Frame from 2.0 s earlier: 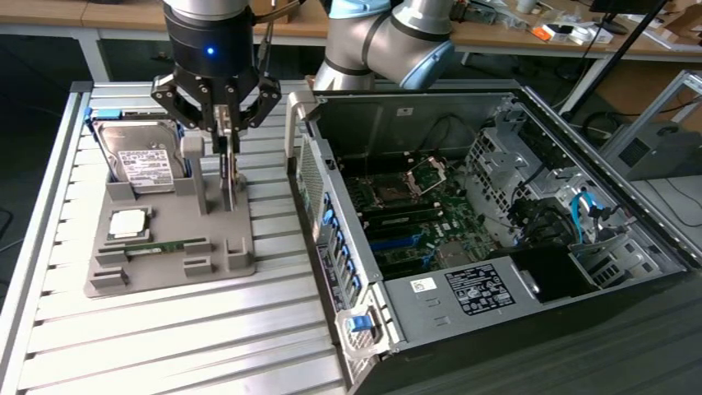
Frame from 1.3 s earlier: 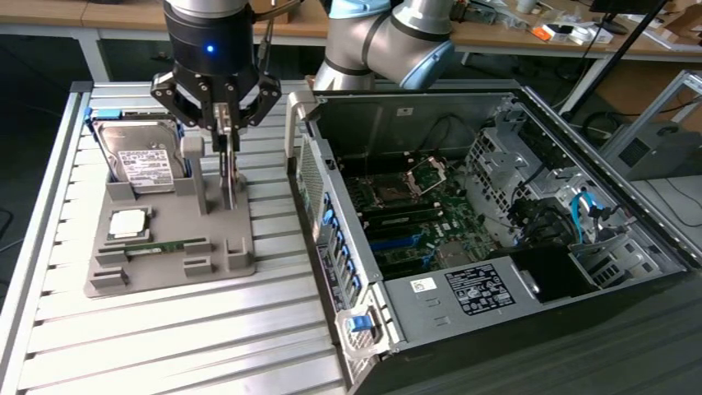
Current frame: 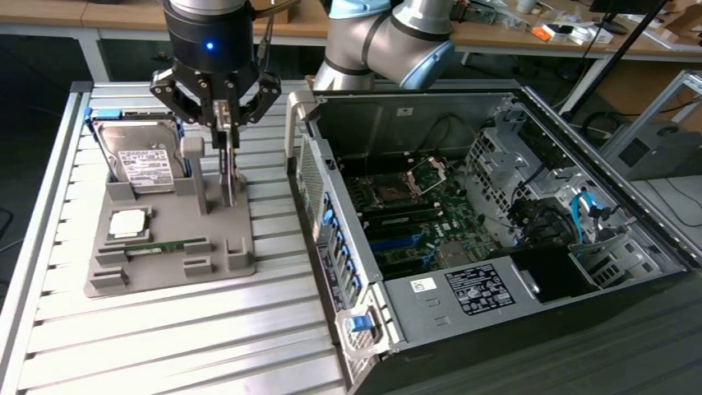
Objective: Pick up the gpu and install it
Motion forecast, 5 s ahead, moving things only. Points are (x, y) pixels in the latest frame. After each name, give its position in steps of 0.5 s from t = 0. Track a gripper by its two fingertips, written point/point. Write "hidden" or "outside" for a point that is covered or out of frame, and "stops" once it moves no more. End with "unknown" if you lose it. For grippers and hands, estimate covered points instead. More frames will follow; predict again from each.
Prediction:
graphics card: (227, 156) (227, 154) (227, 153) (227, 151) (227, 151) (227, 150) (226, 148) (226, 146) stops
gripper: (233, 142)/(218, 142) (232, 141)/(218, 141) (232, 139)/(218, 139) (232, 138)/(218, 138) (232, 137)/(218, 137) (232, 136)/(218, 136) (232, 135)/(218, 135) (232, 133)/(217, 133) (232, 132)/(217, 132) stops

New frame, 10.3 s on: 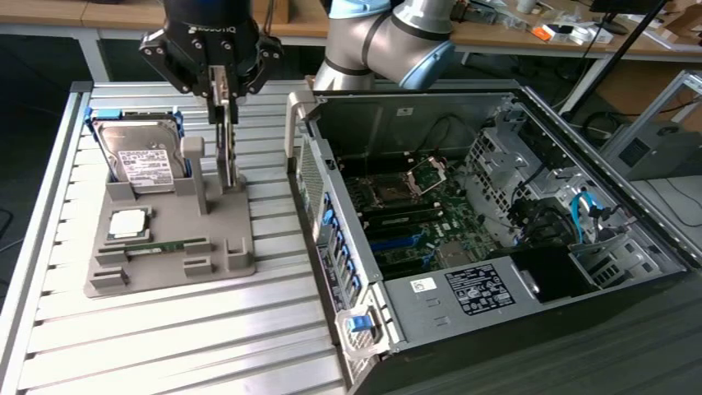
graphics card: (224, 126) (224, 124) (224, 122) (224, 118) (224, 116) (223, 113) (223, 111) (223, 109) stops
gripper: (231, 118)/(216, 118) (231, 115)/(216, 115) (231, 113)/(216, 113) (231, 110)/(215, 110) (231, 107)/(215, 107) (230, 105)/(215, 105) (230, 103)/(214, 102) (230, 100)/(214, 100) stops

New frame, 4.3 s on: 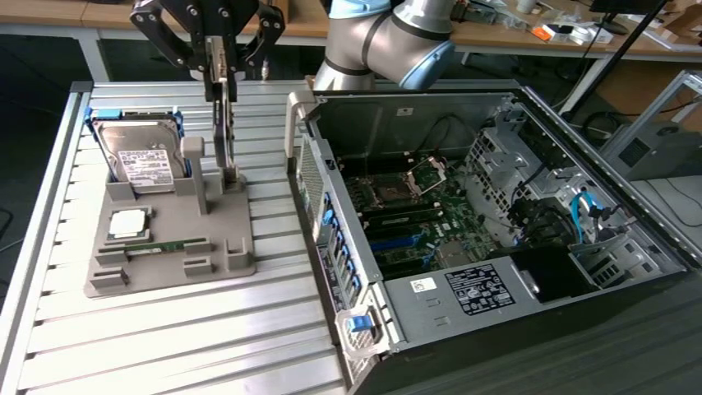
graphics card: (222, 104) (222, 104) (223, 104) (224, 104) (226, 104) (228, 104) (230, 105) (233, 105) (235, 105) (238, 105) (241, 105)
gripper: (230, 96)/(214, 95) (230, 95)/(214, 94) (231, 95)/(214, 95) (232, 96)/(215, 95) (233, 97)/(217, 97) (236, 97)/(220, 97) (239, 98)/(223, 97) (241, 98)/(225, 98) (243, 98)/(227, 98) (246, 98)/(230, 98) (249, 98)/(233, 98)

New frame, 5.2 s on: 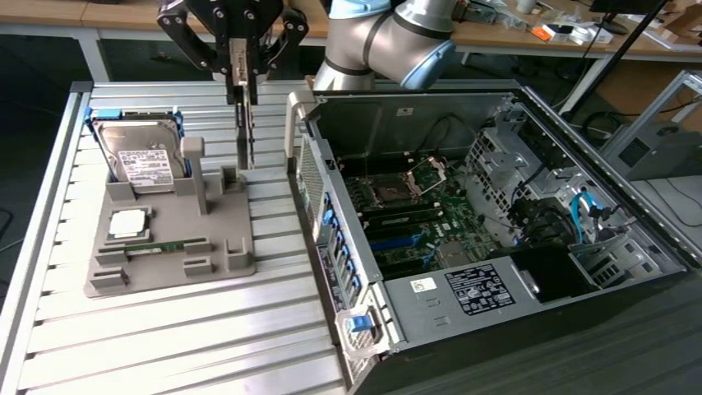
graphics card: (242, 105) (247, 105) (251, 106) (253, 106) (255, 107) (257, 108) (261, 109) (264, 110) (267, 111) (271, 113) (274, 115)
gripper: (250, 98)/(234, 98) (253, 99)/(237, 99) (257, 99)/(242, 99) (260, 99)/(244, 99) (262, 100)/(246, 100) (263, 101)/(248, 101) (267, 102)/(252, 101) (271, 102)/(255, 102) (273, 104)/(258, 104) (275, 106)/(260, 106) (279, 108)/(263, 108)

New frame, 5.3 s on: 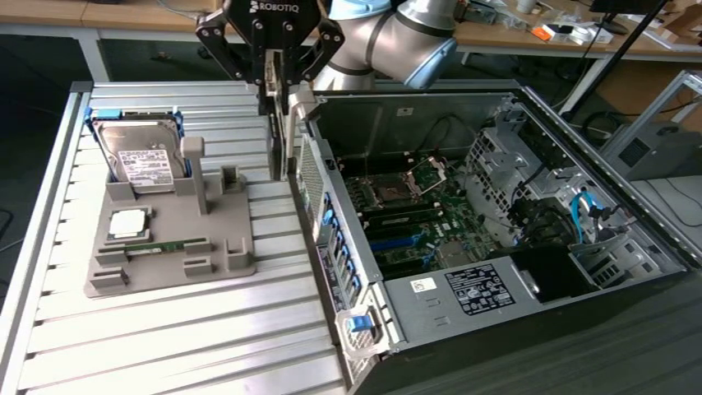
graphics card: (275, 116) (280, 118) (285, 121) (290, 123) (292, 124) (294, 124) (297, 125) (299, 126) (302, 127) stops
gripper: (281, 109)/(265, 109) (284, 111)/(269, 111) (289, 113)/(273, 113) (293, 114)/(277, 114) (295, 115)/(280, 115) (297, 116)/(282, 116) (299, 116)/(283, 116) (301, 117)/(286, 117) (304, 117)/(288, 117) stops

